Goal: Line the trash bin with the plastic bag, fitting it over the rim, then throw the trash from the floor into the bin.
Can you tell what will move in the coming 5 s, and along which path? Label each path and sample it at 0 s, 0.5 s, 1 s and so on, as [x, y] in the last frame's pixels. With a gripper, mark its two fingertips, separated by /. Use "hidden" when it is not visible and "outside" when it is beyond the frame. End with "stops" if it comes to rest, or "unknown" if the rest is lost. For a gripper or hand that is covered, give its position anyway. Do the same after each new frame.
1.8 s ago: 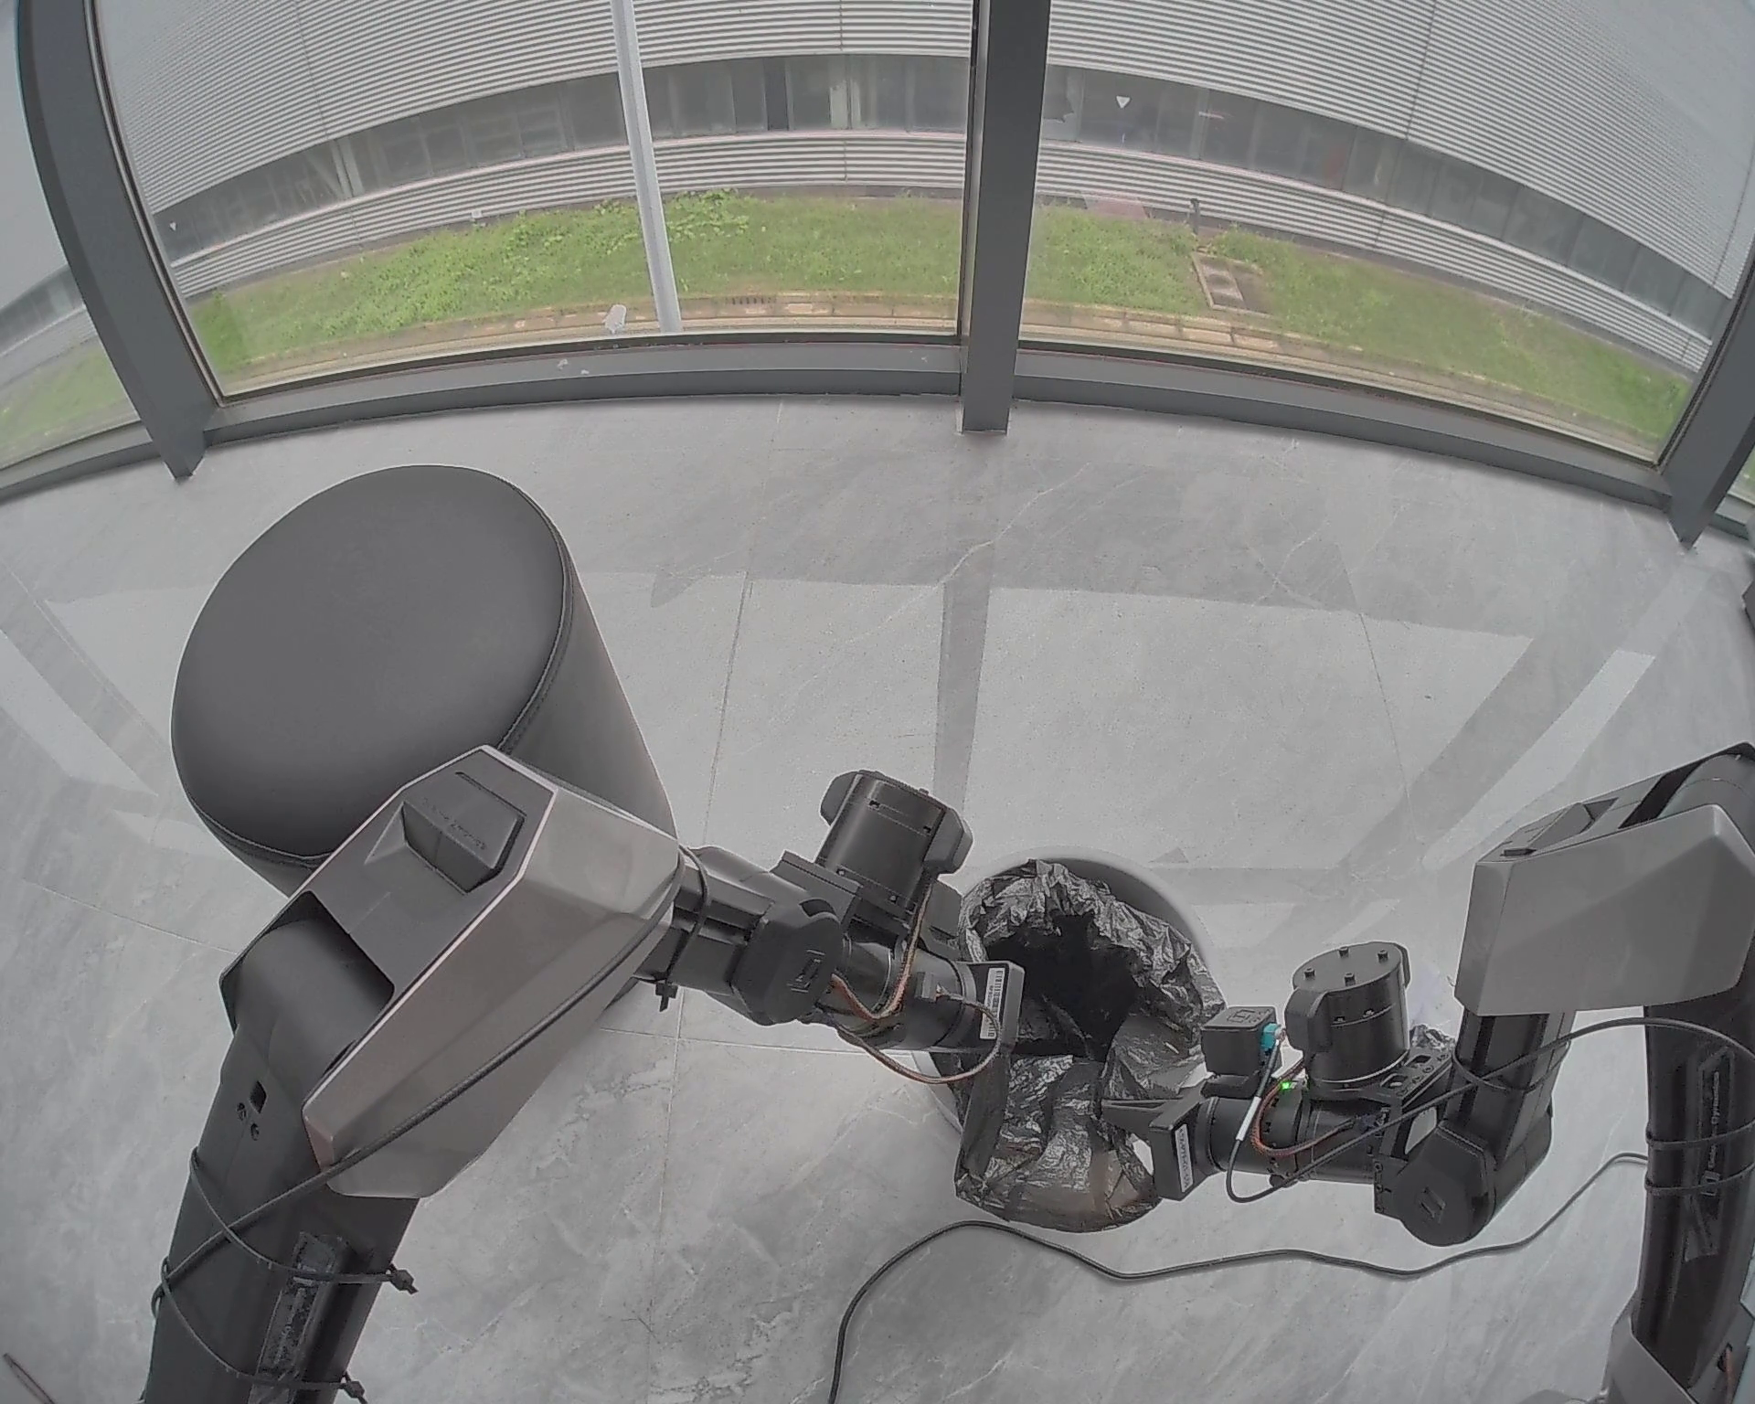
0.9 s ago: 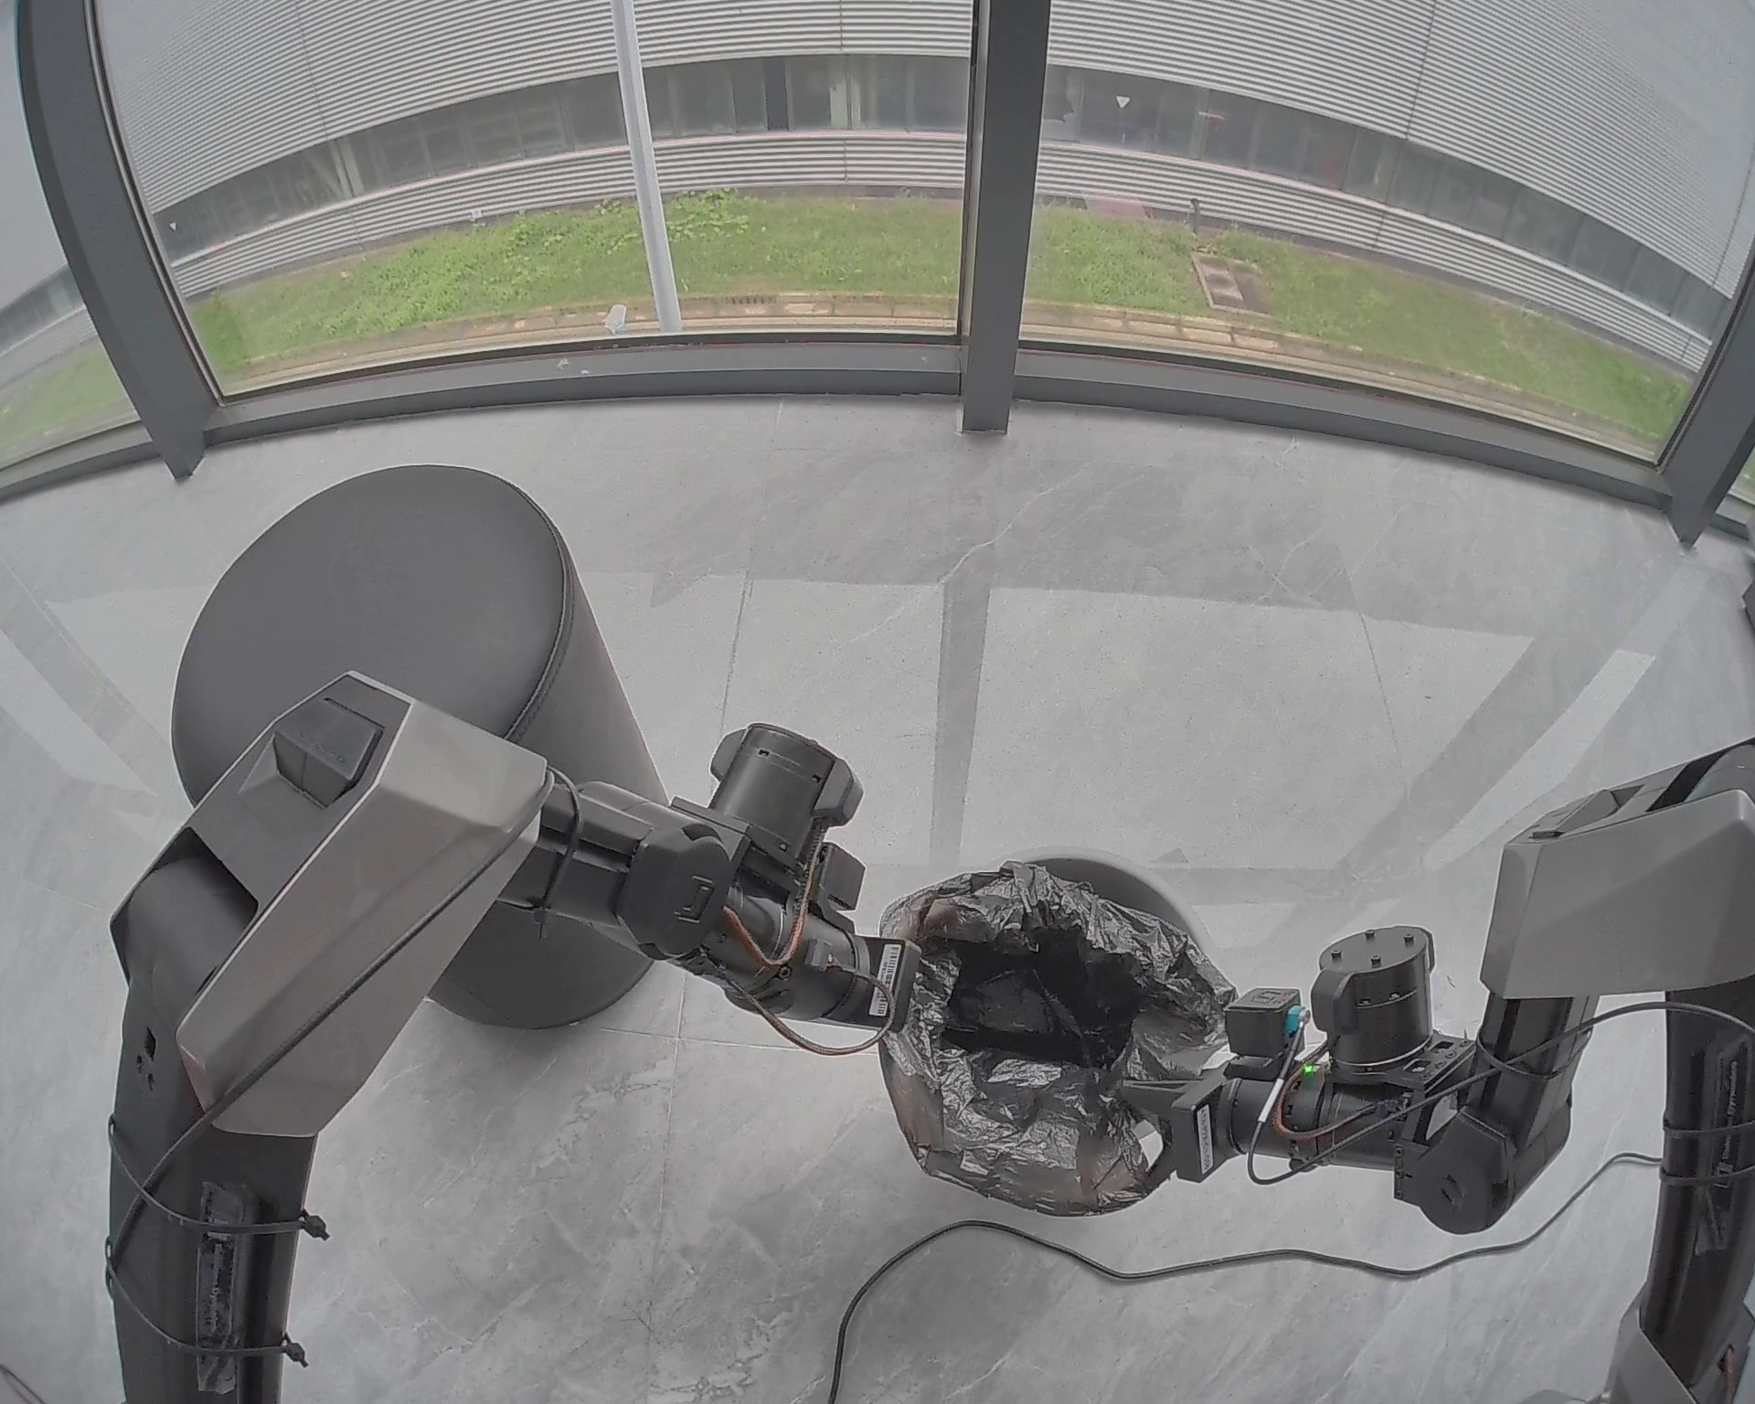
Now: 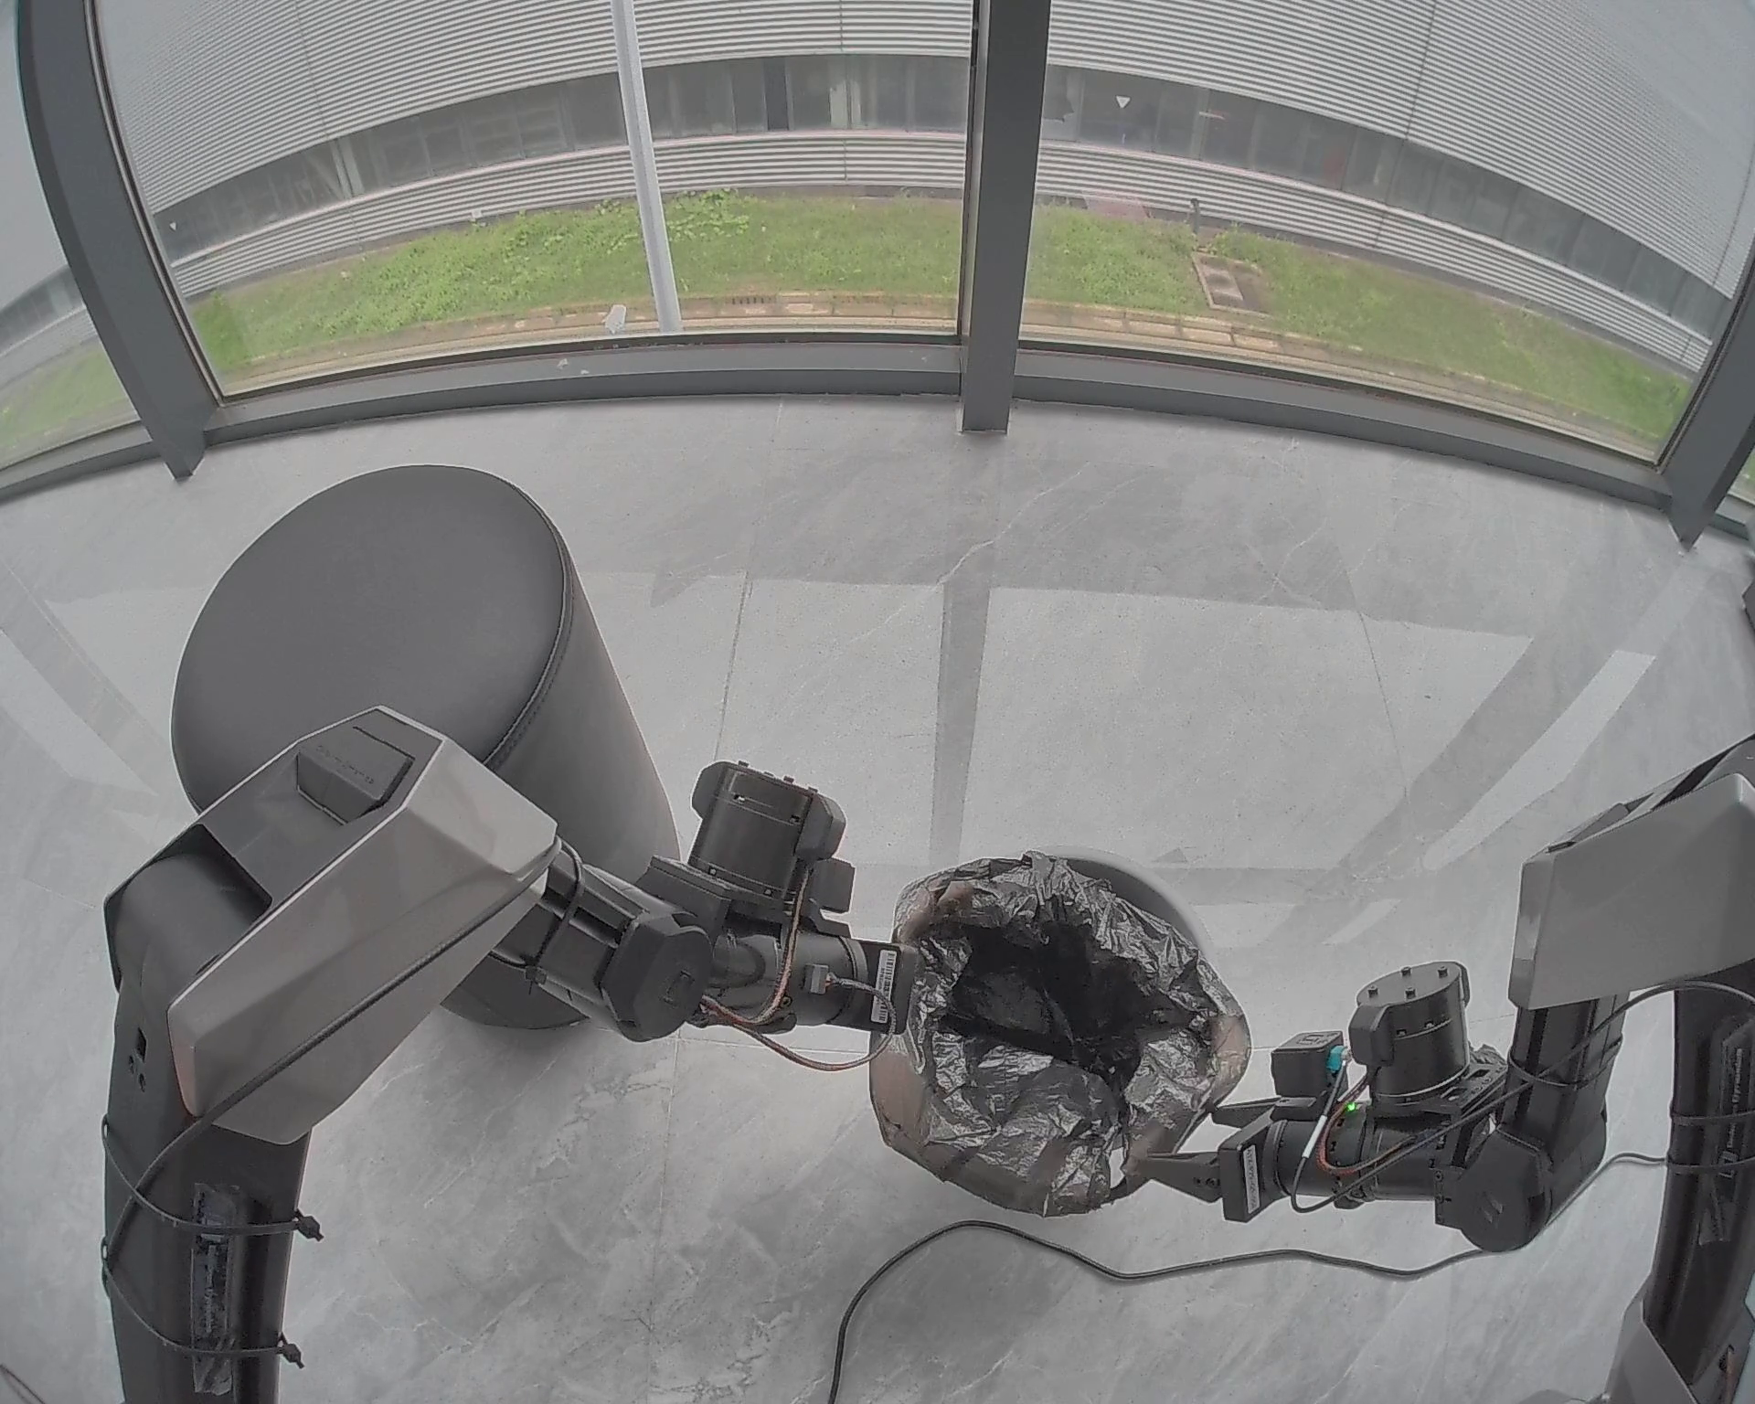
black plastic bag: [1058, 1034] [1061, 1026] [1061, 1026] [1061, 1026] [1061, 1026] [1061, 1026] [1061, 1023] [1061, 1007] [1061, 990] [1058, 995] [1056, 1007]
robot's left gripper: [905, 983]/[911, 983] [910, 956]/[915, 957] [912, 953]/[918, 954] [910, 956]/[916, 957] [907, 963]/[912, 964] [895, 980]/[901, 980] [889, 983]/[894, 983] [887, 987]/[892, 988] [887, 986]/[892, 988] [881, 996]/[886, 997] [877, 1007]/[883, 1007]
robot's right gripper: [1148, 1153]/[1217, 1111] [1182, 1117]/[1274, 1069] [1211, 983]/[1301, 931] [1088, 844]/[1173, 765] [1062, 886]/[1131, 778] [1056, 895]/[1121, 786] [1061, 872]/[1081, 838] [1089, 823]/[1092, 818] [1127, 765]/[1131, 760] [1099, 759]/[1104, 754] [1053, 772]/[1112, 712]

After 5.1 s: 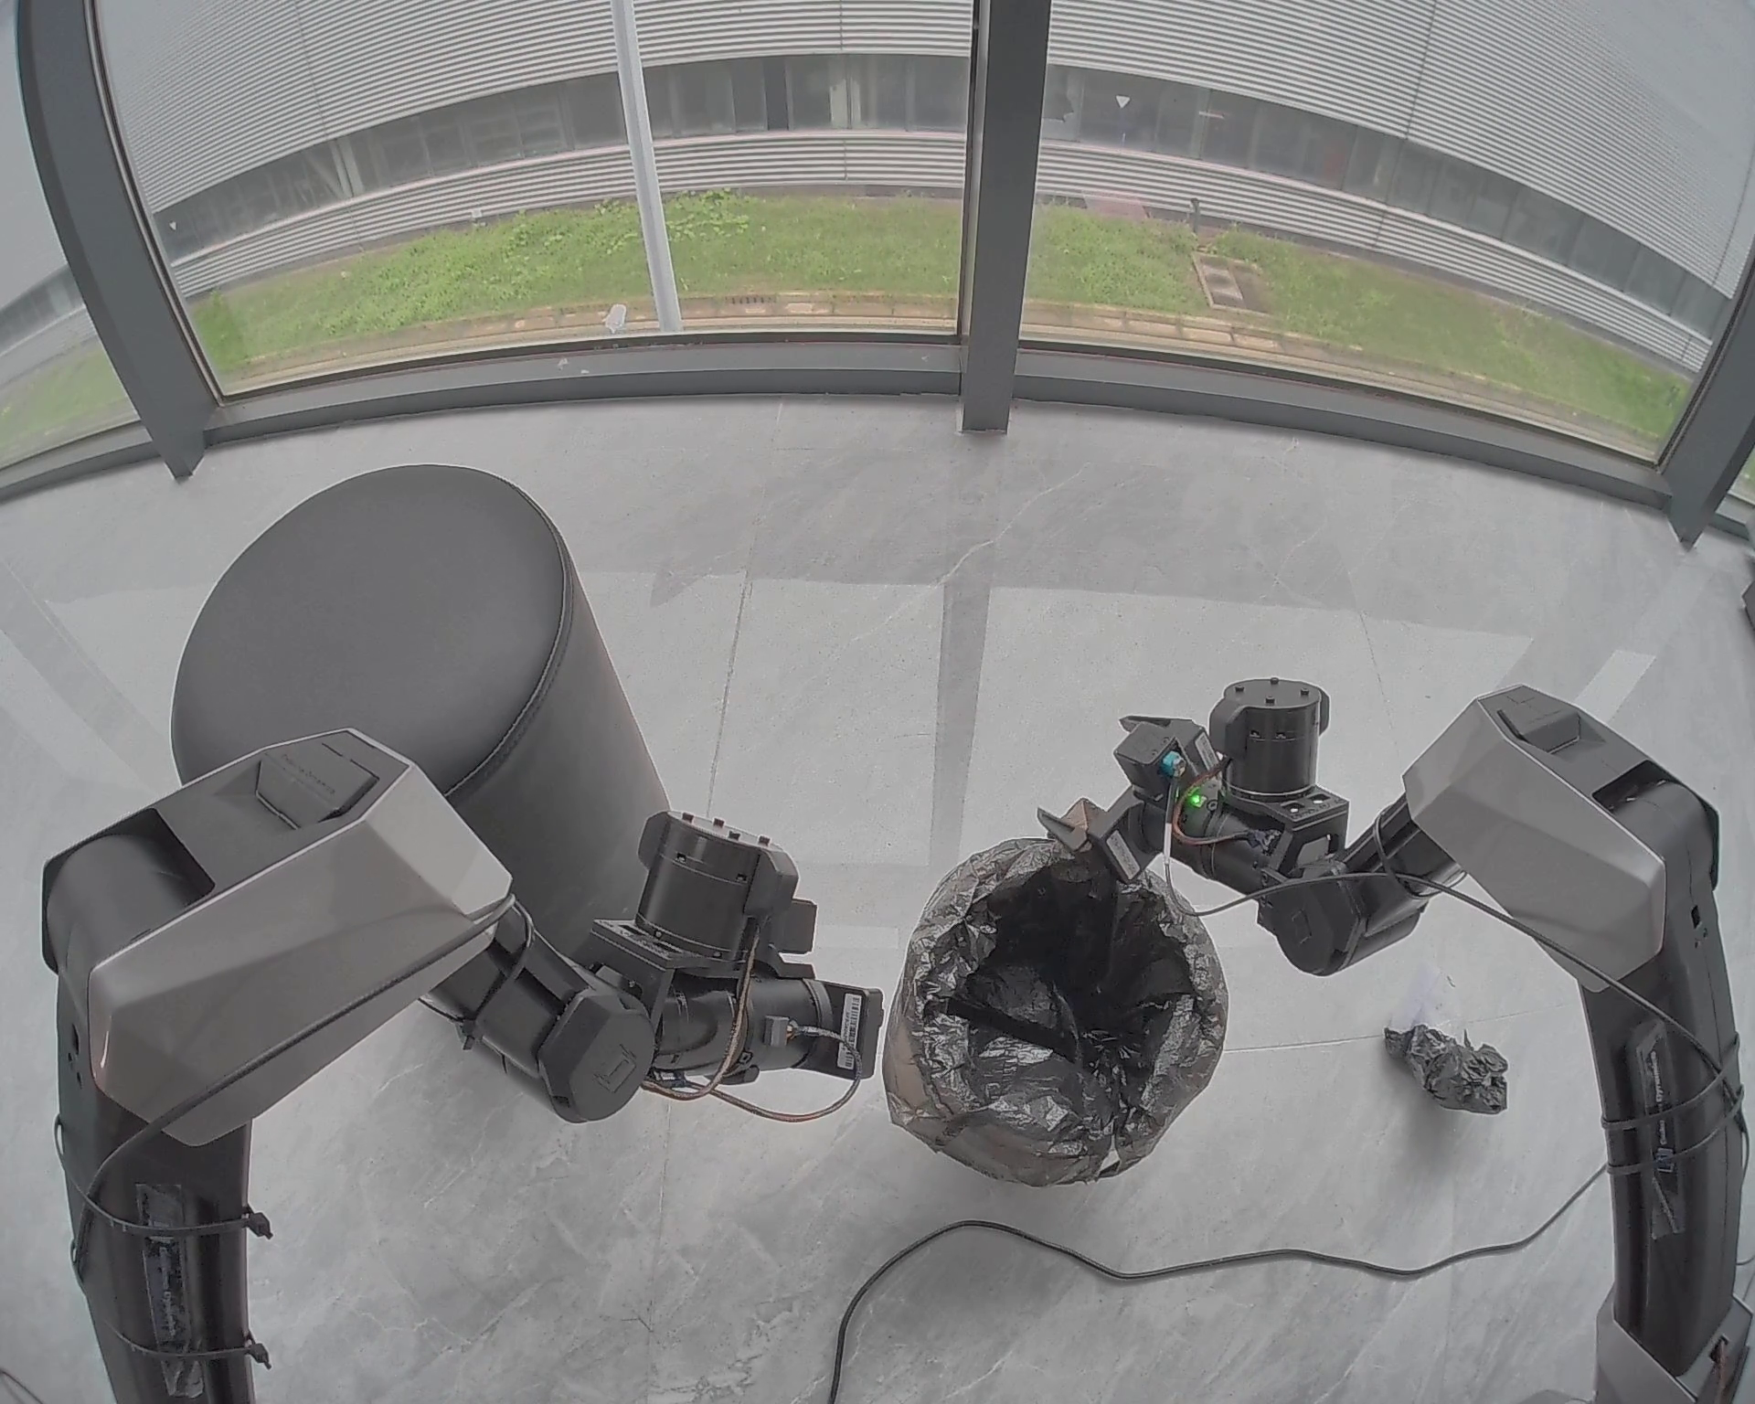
black plastic bag: [1056, 1009] [1060, 1007] [1065, 1006] [1071, 1004] [1075, 1003] [1073, 1002] [1072, 1001] [1072, 1001] [1072, 1001] [1072, 1001] [1069, 971]
round gray trash bin: [1058, 1015] [1063, 1015] [1068, 1014] [1073, 1013] [1077, 1011] [1074, 1008] [1072, 1006] [1072, 1006] [1072, 1006] [1072, 1006] [1069, 979]
robot's left gripper: [877, 1009]/[883, 1010] [877, 1016]/[882, 1017] [883, 1032]/[889, 1033] [908, 996]/[913, 997] [914, 992]/[919, 993] [868, 979]/[873, 980] [903, 930]/[908, 931] [886, 907]/[892, 908] [868, 926]/[874, 927] [860, 900]/[866, 901] [895, 921]/[901, 920]
robot's right gripper: [1047, 803]/[1127, 720] [1110, 833]/[1195, 746] [1095, 808]/[1183, 718] [1111, 755]/[1207, 672] [1125, 742]/[1226, 660] [1129, 760]/[1229, 677] [1152, 832]/[1245, 759] [1138, 823]/[1231, 761] [1139, 808]/[1234, 757] [1223, 793]/[1318, 749] [1448, 836]/[1530, 798]

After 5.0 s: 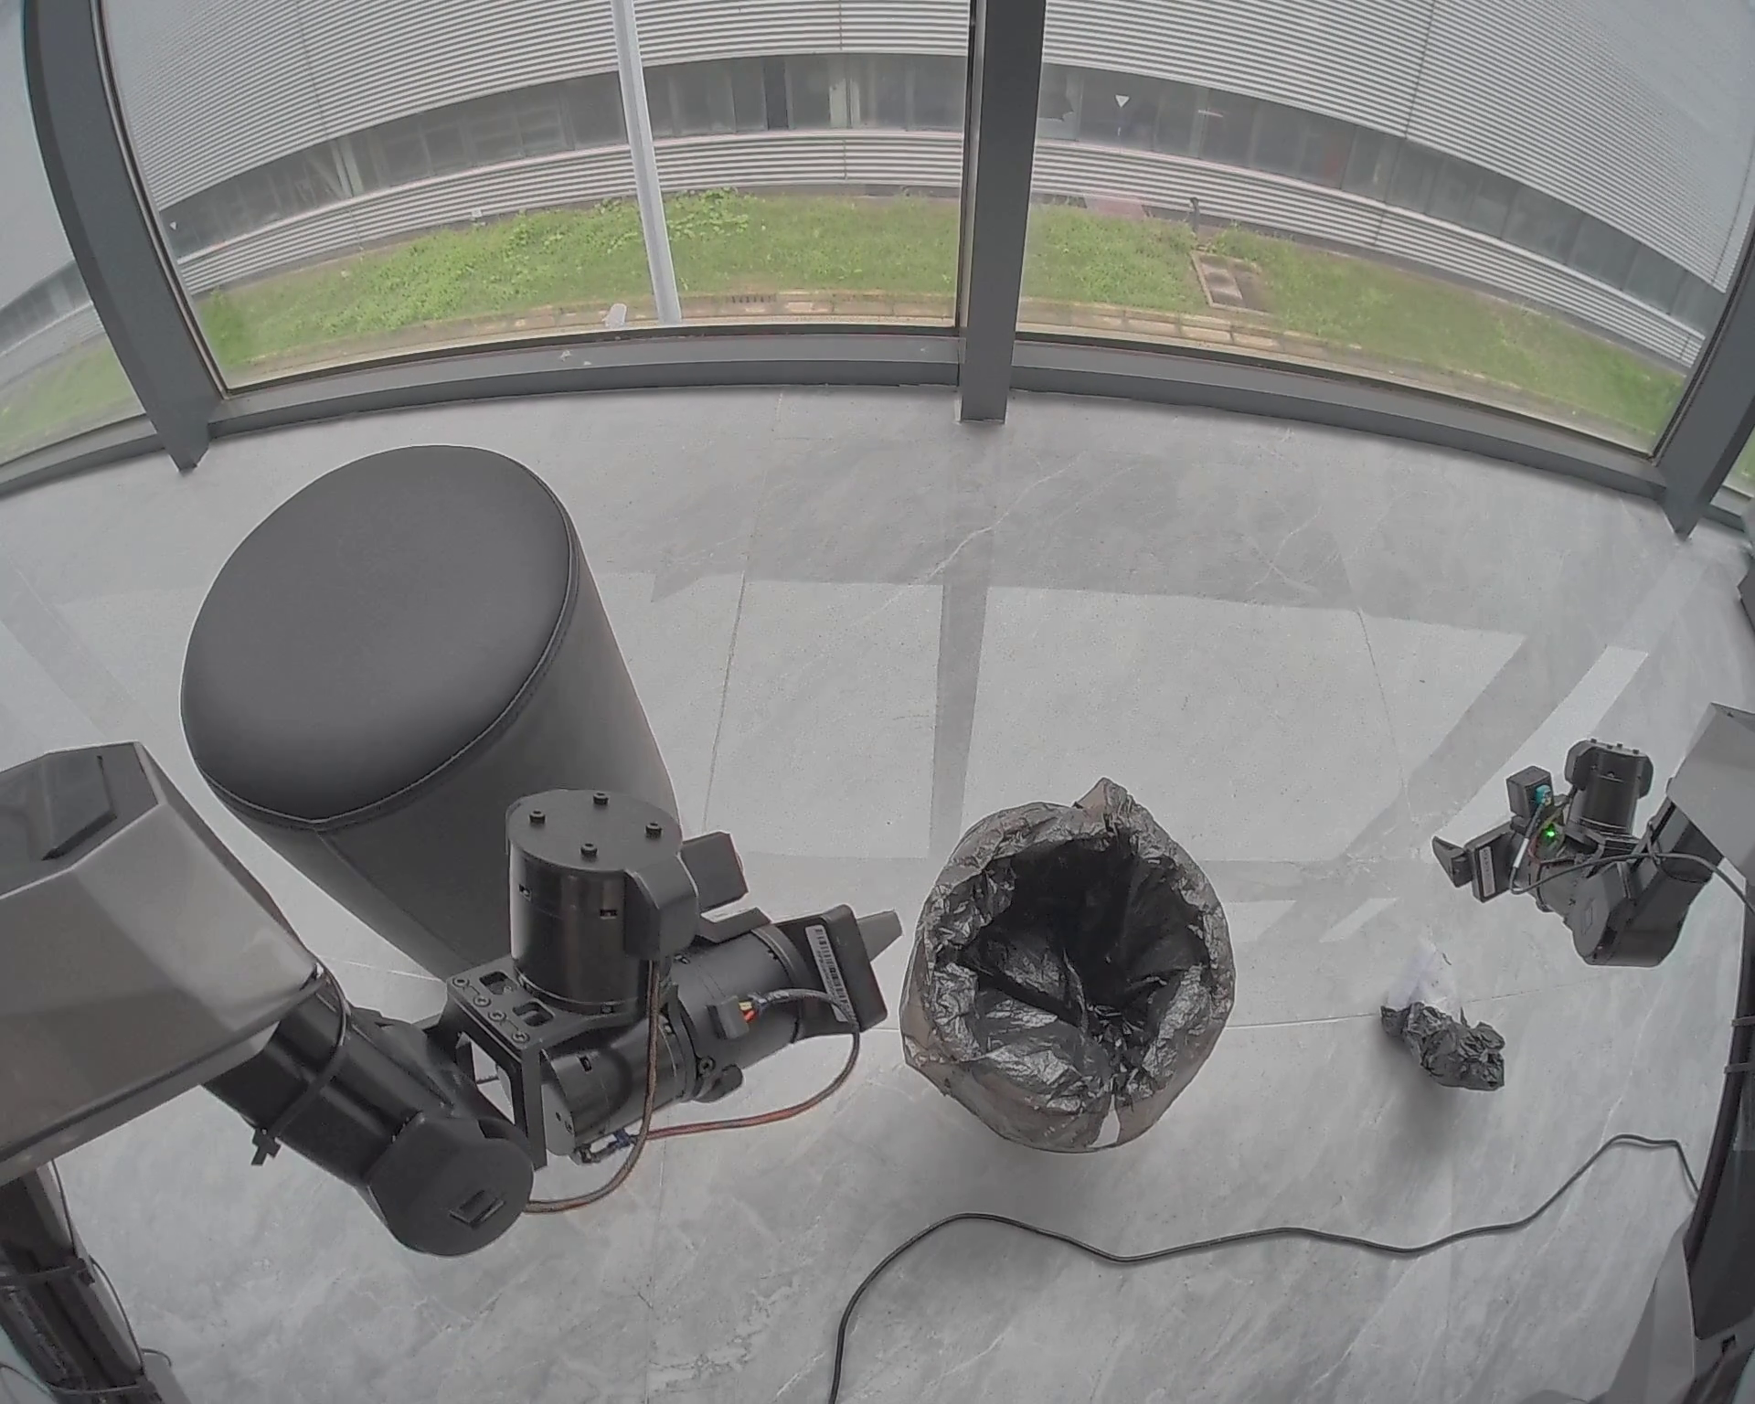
black plastic bag: [1069, 971] [1058, 875] [1061, 888] [1064, 916] [1067, 943] [1069, 971] stops
round gray trash bin: [1069, 979] [1058, 886] [1061, 897] [1064, 924] [1067, 952] [1069, 979] stops
crumpled black and white plastic trash: [1440, 1028] [1429, 957] [1431, 968] [1435, 990] [1439, 1012] [1442, 1034] [1438, 1033] [1394, 980] [1272, 776] [1204, 811] [1142, 924]
robot's left gripper: [895, 921]/[901, 920] [917, 917]/[923, 916] [902, 950]/[908, 950] [918, 929]/[923, 930] [932, 1007]/[937, 1008] [921, 1027]/[926, 1028] [919, 1037]/[925, 1037] [918, 983]/[923, 984] [843, 905]/[849, 906] [775, 894]/[781, 895] [736, 900]/[742, 901]
robot's right gripper: [1448, 836]/[1530, 798] [1474, 887]/[1550, 846] [1454, 873]/[1514, 813] [1398, 933]/[1452, 867] [1434, 947]/[1481, 874] [1402, 1104]/[1445, 1039] [1401, 1023]/[1407, 1016] [1394, 954]/[1401, 949] [1174, 716]/[1184, 713] [1145, 787]/[1155, 782] [1056, 930]/[1066, 922]

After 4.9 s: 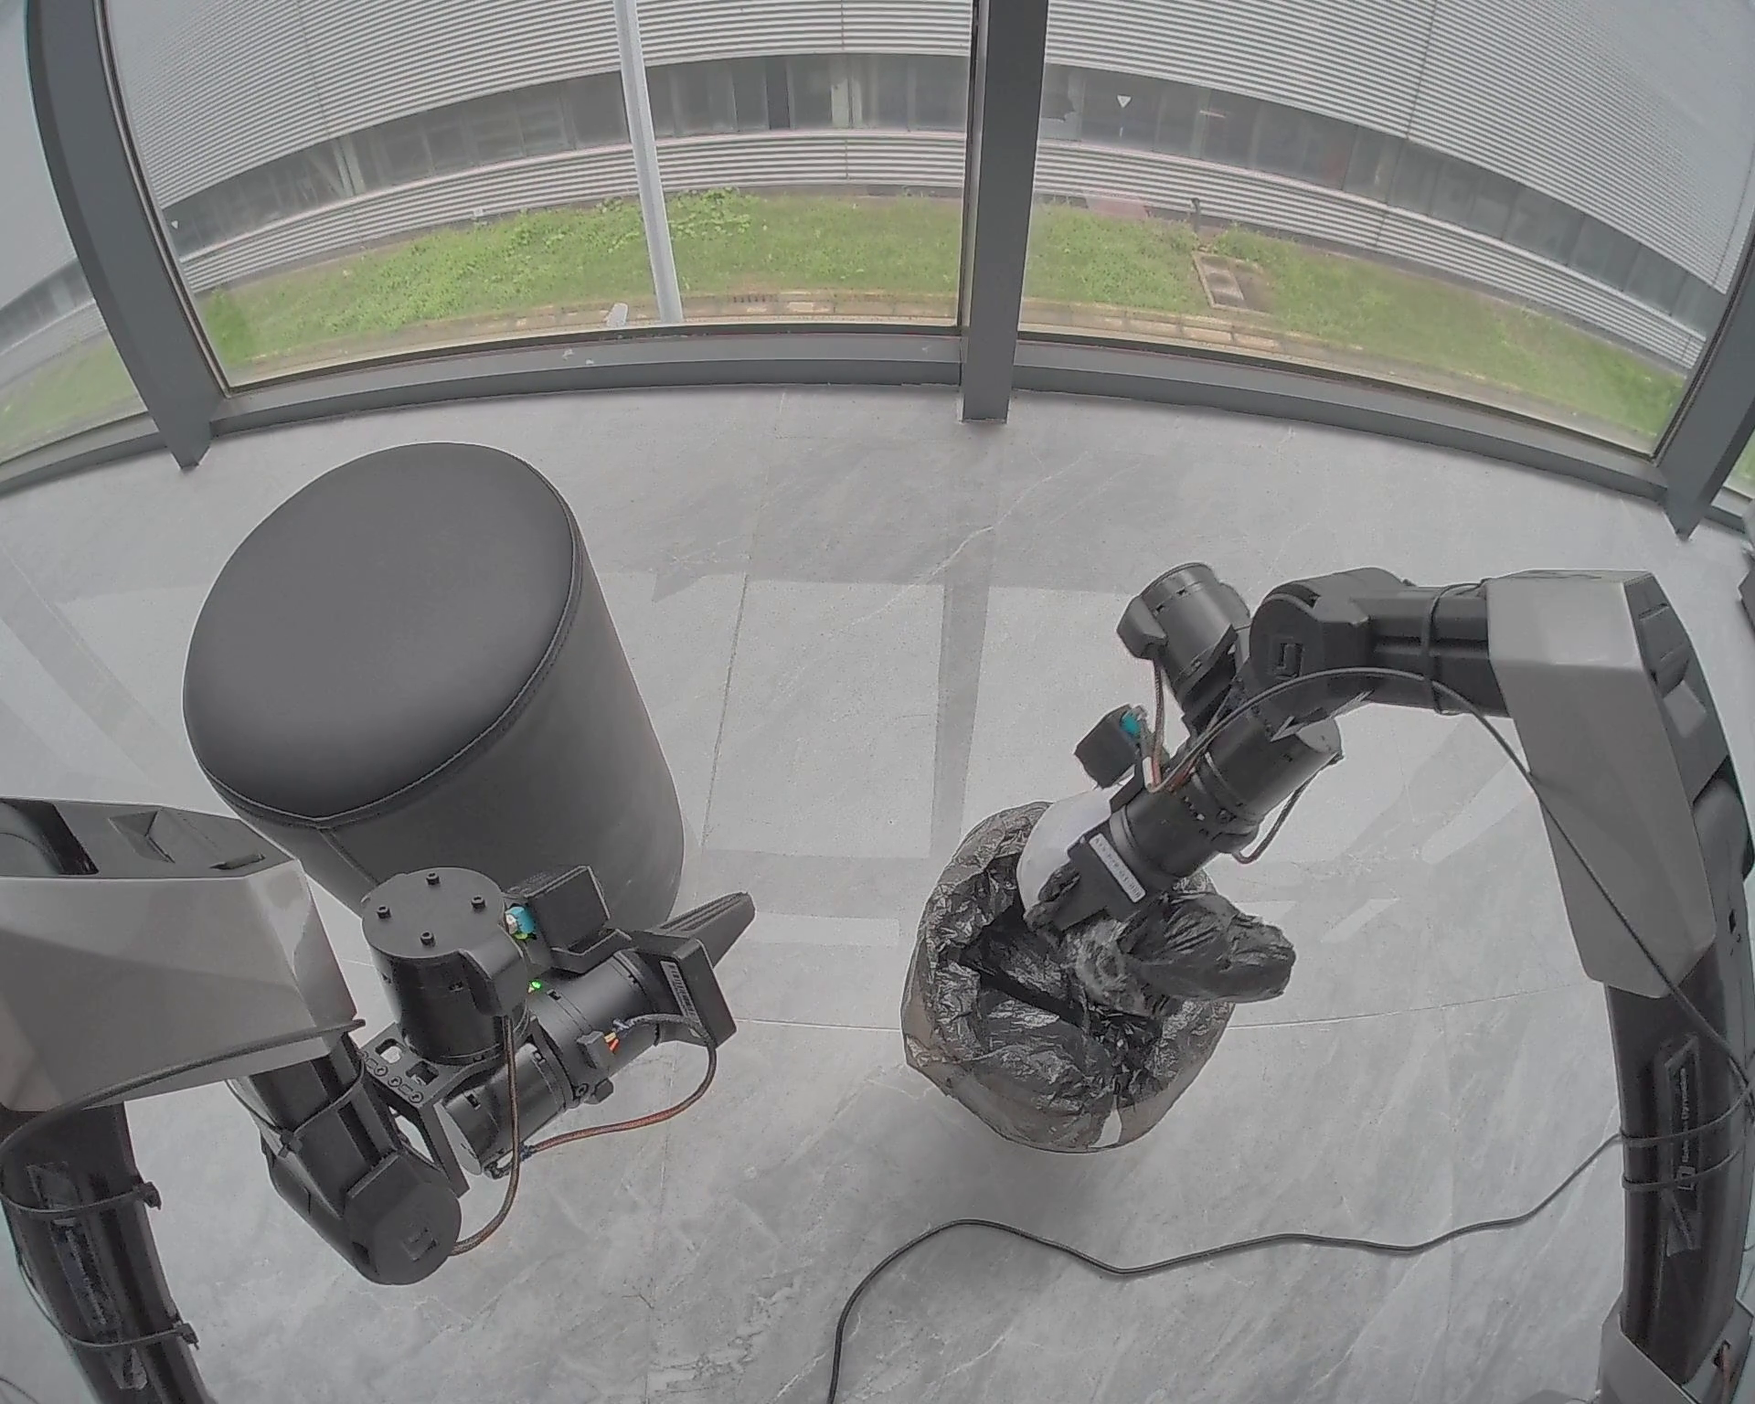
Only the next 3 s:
crumpled black and white plastic trash: [1152, 916] [1102, 954] [1071, 980] stops
robot's left gripper: [746, 901]/[751, 901] [722, 899]/[727, 900] [722, 907]/[728, 908] [672, 891]/[678, 891] [365, 812]/[370, 812] [208, 927]/[211, 928] [143, 1069]/[147, 1069]
robot's right gripper: [1064, 908]/[1075, 900] [1021, 957]/[1081, 899] [1008, 880]/[1082, 812] [1275, 869]/[1345, 817] [1677, 725]/[1708, 660] outside outside

